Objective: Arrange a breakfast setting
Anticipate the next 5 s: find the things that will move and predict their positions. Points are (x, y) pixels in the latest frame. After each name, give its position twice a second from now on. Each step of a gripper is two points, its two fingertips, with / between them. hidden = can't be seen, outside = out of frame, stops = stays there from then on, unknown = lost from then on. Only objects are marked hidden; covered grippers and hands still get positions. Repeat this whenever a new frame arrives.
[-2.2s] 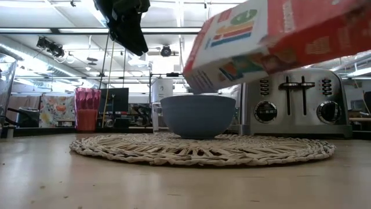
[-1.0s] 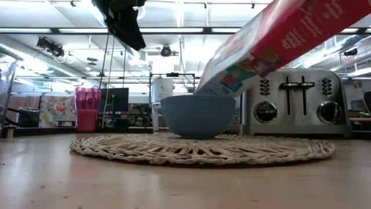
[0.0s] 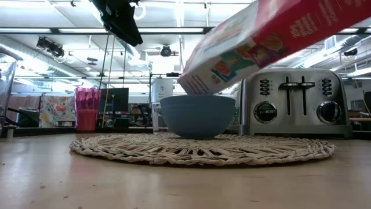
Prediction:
red and white Life cereal box: (271, 33) (259, 33) (255, 35) (262, 35) (280, 34) (288, 34) (289, 30) (286, 19) (282, 9) (279, 3) hidden
robot's left gripper: (137, 46)/(142, 43) (137, 47)/(142, 43) (137, 47)/(142, 43) (137, 46)/(142, 43) (136, 48)/(142, 45) (140, 42)/(146, 37) (148, 14)/(155, 1) outside outside outside outside
robot's right gripper: outside outside outside outside outside outside outside outside/(369, 34) outside/(333, 9) outside outside

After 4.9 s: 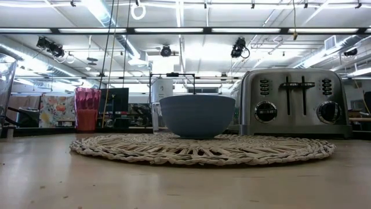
red and white Life cereal box: hidden hidden hidden (88, 53) (70, 88) (59, 91) (58, 89) (58, 89) (58, 89) (58, 89) hidden
robot's right gripper: outside outside outside outside/(77, 41) (55, 44)/(86, 78) outside/(127, 57) outside/(160, 22) outside/(180, 17) outside outside outside

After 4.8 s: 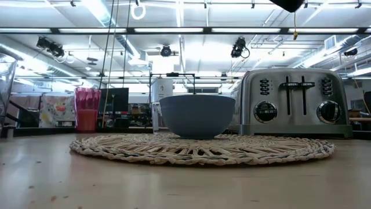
robot's left gripper: outside outside outside outside outside outside outside (113, 50)/(124, 46) (54, 34)/(71, 34) (18, 38)/(41, 44) outside/(14, 61)
robot's right gripper: outside outside outside outside outside outside outside outside (266, 2)/(254, 12) (274, 19)/(264, 28) (263, 21)/(255, 30)

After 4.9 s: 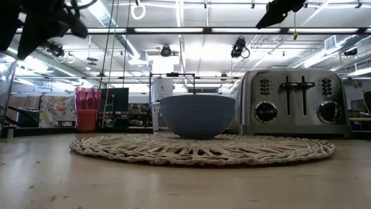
clear bluish tumbler: (5, 94) (5, 94) (11, 89) (40, 86) (69, 95) (69, 101) (70, 106) stops
metal spoon with orange handle: hidden hidden hidden (36, 64) (64, 76) (64, 83) (64, 89) stops
robot's left gripper: outside/(16, 58) outside/(8, 73) (10, 73)/(11, 74) (64, 58)/(65, 58) (88, 85)/(88, 85) (82, 88)/(87, 88) (89, 72)/(96, 72) (86, 54)/(83, 50) (85, 53)/(81, 50) (65, 52)/(59, 48) (63, 54)/(57, 51)
robot's right gripper: (264, 19)/(256, 29) (263, 22)/(255, 32) (263, 22)/(256, 32) (263, 22)/(255, 32) (264, 21)/(257, 33) (265, 21)/(258, 33) (265, 21)/(258, 33) (265, 21)/(260, 35) (267, 22)/(262, 36) (260, 17)/(257, 33) (253, 9)/(251, 27)

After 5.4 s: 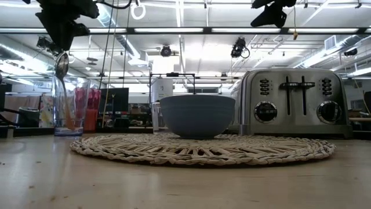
clear bluish tumbler: (70, 106) (70, 106) (71, 106) (77, 107) (86, 109) (93, 111) stops
metal spoon with orange handle: (65, 89) (66, 89) (66, 90) (71, 89) (79, 88) (91, 68) (102, 34) (175, 13) (209, 25) (223, 22) (222, 21)
robot's left gripper: (66, 53)/(60, 49) (69, 63)/(63, 60) (67, 62)/(63, 60) (66, 62)/(64, 61) (70, 58)/(70, 58) (80, 47)/(79, 47) (96, 10)/(96, 10) outside (181, 10)/(180, 10) (186, 8)/(186, 8) (187, 7)/(186, 7)
robot's right gripper: (251, 8)/(250, 26) (249, 9)/(248, 27) (248, 9)/(247, 26) (247, 7)/(246, 25) (248, 6)/(246, 24) (249, 4)/(246, 23) outside/(244, 16) outside/(254, 4) outside (225, 20)/(219, 28) (213, 27)/(210, 30)

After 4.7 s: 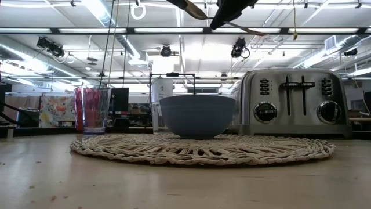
metal spoon with orange handle: (223, 21) (222, 21) (230, 21) (272, 27) (310, 64) (290, 109) (281, 126) (279, 132) (279, 137) stops
robot's left gripper: (186, 7)/(185, 8) (186, 8)/(185, 8) (190, 4)/(183, 10) outside outside outside outside outside outside outside outside
robot's right gripper: (216, 23)/(212, 29) (211, 27)/(210, 29) (212, 28)/(211, 28) (252, 43)/(252, 44) (280, 90)/(282, 91) (265, 131)/(267, 131) (263, 140)/(266, 140) (262, 141)/(266, 141) (261, 141)/(269, 142) (270, 115)/(278, 116) (244, 49)/(248, 53)

